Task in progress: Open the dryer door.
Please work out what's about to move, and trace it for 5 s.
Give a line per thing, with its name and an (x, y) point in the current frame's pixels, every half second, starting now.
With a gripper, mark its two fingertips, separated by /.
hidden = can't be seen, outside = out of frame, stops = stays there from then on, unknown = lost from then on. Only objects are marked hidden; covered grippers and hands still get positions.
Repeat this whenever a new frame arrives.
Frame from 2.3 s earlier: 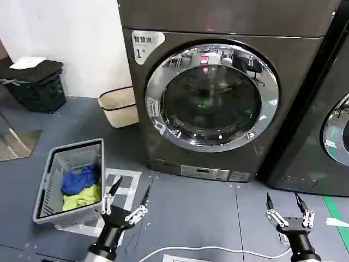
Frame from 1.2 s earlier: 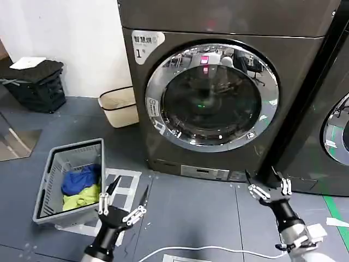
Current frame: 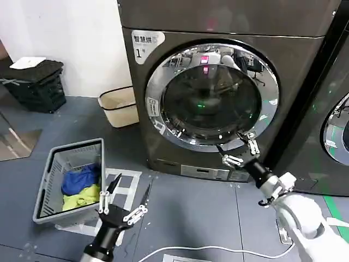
robot's left gripper: (122, 175)/(149, 187) (122, 175)/(149, 187) (121, 175)/(149, 187) (121, 176)/(149, 187) (121, 176)/(148, 187) (121, 175)/(149, 187) (121, 175)/(149, 186) (121, 174)/(149, 186) (121, 173)/(149, 185) (120, 173)/(148, 185) (117, 171)/(145, 183)
robot's right gripper: (209, 143)/(227, 131) (198, 134)/(214, 122) (188, 127)/(204, 115) (178, 122)/(193, 110) (168, 120)/(183, 108) (161, 118)/(175, 106) (153, 116)/(167, 103) (146, 113)/(160, 101) (140, 111)/(155, 99) (135, 115)/(148, 101) (129, 125)/(141, 109)

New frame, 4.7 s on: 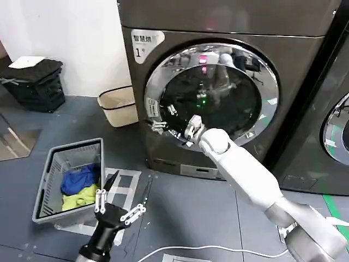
round glass dryer door: (211, 98) (210, 102) (209, 107) (208, 114) (209, 121) (215, 129) (219, 131) (222, 133) (230, 139) (251, 151) (275, 158)
robot's left gripper: (120, 172)/(148, 184) (114, 170)/(143, 182) (97, 162)/(126, 172) (82, 151)/(111, 161) (86, 141)/(113, 151) (98, 124)/(122, 136) (116, 115)/(137, 127) (151, 117)/(169, 131) (186, 122)/(202, 140) (212, 126)/(229, 146) (242, 129)/(259, 151)
robot's right gripper: (131, 120)/(144, 105) (130, 130)/(141, 112) (134, 144)/(143, 124) (141, 163)/(143, 138) (156, 184)/(152, 155) (178, 202)/(168, 169) (201, 187)/(194, 156) (236, 187)/(232, 156) (282, 184)/(285, 153) (347, 177)/outside outside

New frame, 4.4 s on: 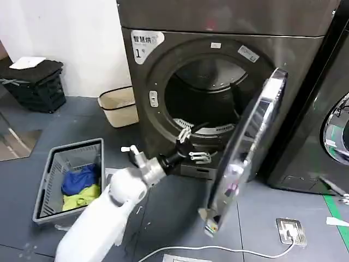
round glass dryer door: (246, 150) (270, 157) (293, 164) (315, 169) (327, 161) (332, 155) stops
robot's left gripper: (207, 125)/(223, 145) (237, 129)/(254, 151) (261, 129)/(279, 152) (281, 128)/(301, 150) (289, 120)/(310, 140) (274, 120)/(293, 137) (263, 123)/(281, 138) (270, 129)/(294, 145) (181, 152)/(200, 165) (127, 171)/(147, 178) (83, 173)/(104, 174)
robot's right gripper: (332, 178)/(348, 152) outside outside outside outside outside outside outside outside outside outside/(174, 131)

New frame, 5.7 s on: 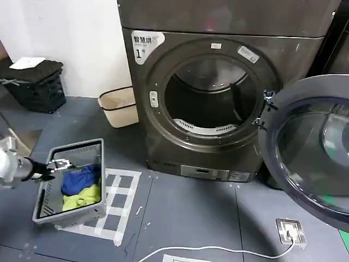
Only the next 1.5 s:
robot's left gripper: (55, 176)/(76, 168) (37, 177)/(58, 167) (33, 180)/(54, 169) (31, 182)/(52, 170)
robot's right gripper: outside outside outside/(174, 131) outside

